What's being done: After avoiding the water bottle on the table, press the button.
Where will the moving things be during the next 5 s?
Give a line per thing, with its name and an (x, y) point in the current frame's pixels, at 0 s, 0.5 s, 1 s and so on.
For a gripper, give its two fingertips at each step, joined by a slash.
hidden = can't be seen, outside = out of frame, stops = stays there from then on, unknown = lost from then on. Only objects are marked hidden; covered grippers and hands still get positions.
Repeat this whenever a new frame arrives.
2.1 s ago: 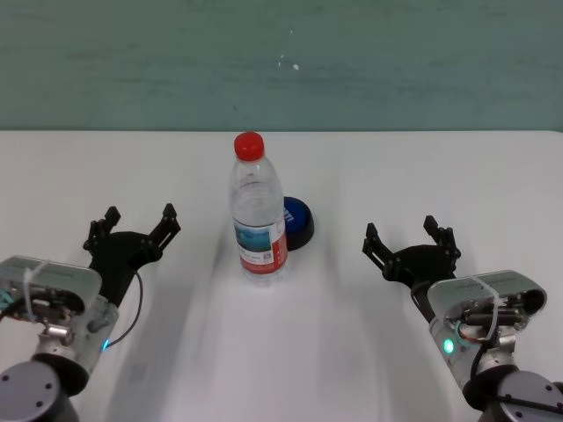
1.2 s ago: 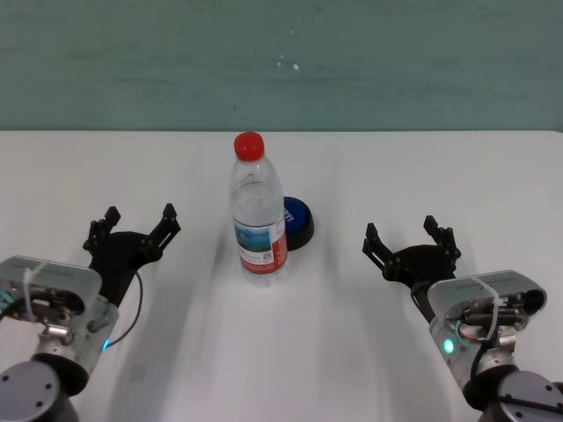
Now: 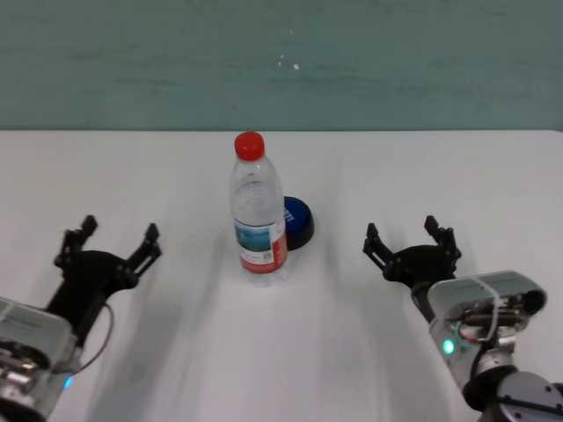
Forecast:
robot's left gripper: (77, 209)/(139, 225) (80, 232)/(142, 252) (110, 251)/(171, 277) (131, 240)/(189, 267) (149, 230)/(205, 258) (154, 226)/(209, 254) (141, 227)/(198, 256) (103, 227)/(164, 256) (57, 223)/(119, 250) (25, 209)/(86, 232) (37, 190)/(95, 211)

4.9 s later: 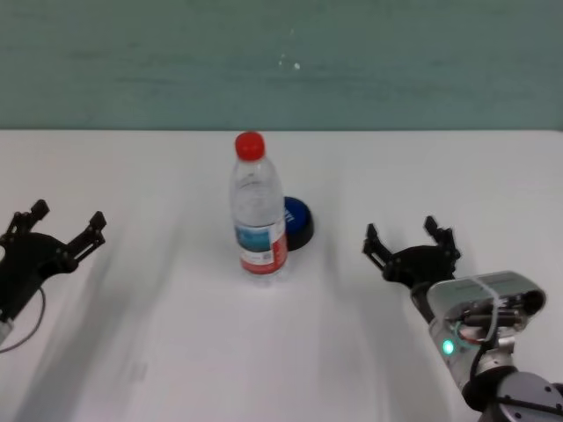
robot's left gripper: (33, 194)/(91, 215) (61, 178)/(115, 200) (98, 166)/(149, 189) (129, 156)/(177, 180) (152, 147)/(198, 174) (172, 141)/(216, 169) (181, 139)/(225, 167) (187, 139)/(229, 167) (183, 138)/(226, 166) (156, 137)/(202, 162) (120, 137)/(172, 160)

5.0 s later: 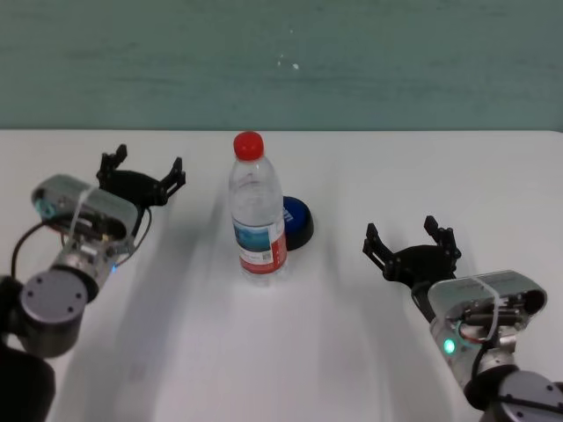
robot's left gripper: (120, 137)/(172, 160) (107, 155)/(163, 177) (109, 184)/(169, 205) (122, 215)/(183, 237) (125, 237)/(186, 260) (103, 232)/(167, 252) (91, 237)/(156, 253) (94, 249)/(158, 266) (97, 245)/(159, 262) (98, 239)/(160, 257) (97, 240)/(160, 258)

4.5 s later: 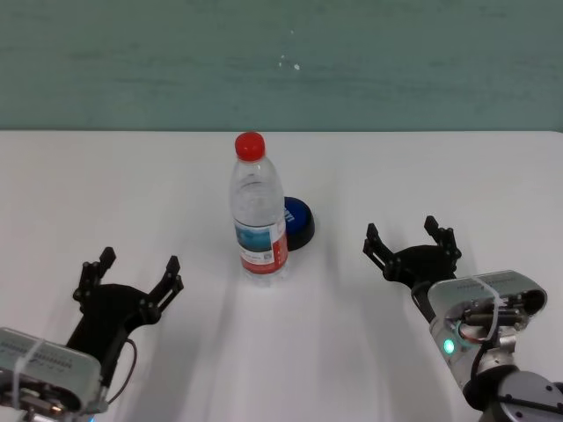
robot's right gripper: (371, 217)/(426, 211) (371, 217)/(426, 211) (371, 217)/(427, 211) (383, 213)/(438, 207) (387, 212)/(440, 202) (382, 207)/(429, 192) (376, 194)/(420, 177) (363, 180)/(404, 161) (347, 170)/(387, 153) (330, 168)/(368, 150) (312, 168)/(348, 149)

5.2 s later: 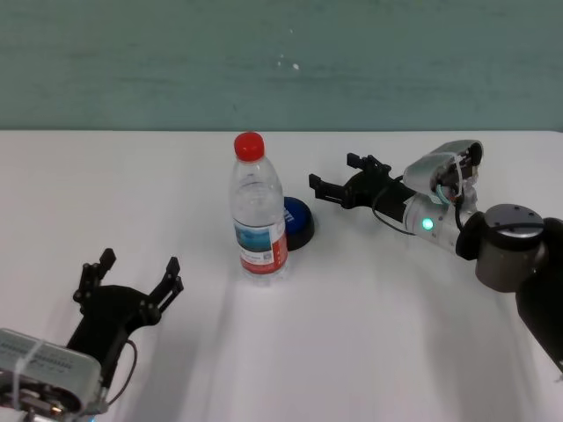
robot's right gripper: (306, 168)/(343, 149) (295, 171)/(332, 151) (284, 176)/(320, 154) (277, 183)/(312, 159) (277, 187)/(312, 163) (273, 191)/(308, 166) (271, 196)/(306, 170) (272, 188)/(307, 162) (270, 166)/(308, 137) (278, 156)/(319, 126) (313, 156)/(358, 127)

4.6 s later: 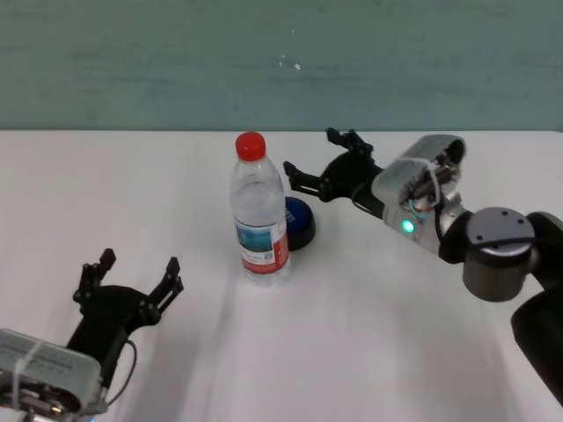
robot's right gripper: (284, 156)/(326, 126) (319, 156)/(366, 128) (339, 158)/(390, 132) (345, 178)/(397, 153) (341, 207)/(394, 184) (360, 220)/(414, 203) (381, 227)/(437, 214) (380, 231)/(435, 218) (379, 232)/(433, 220) stops

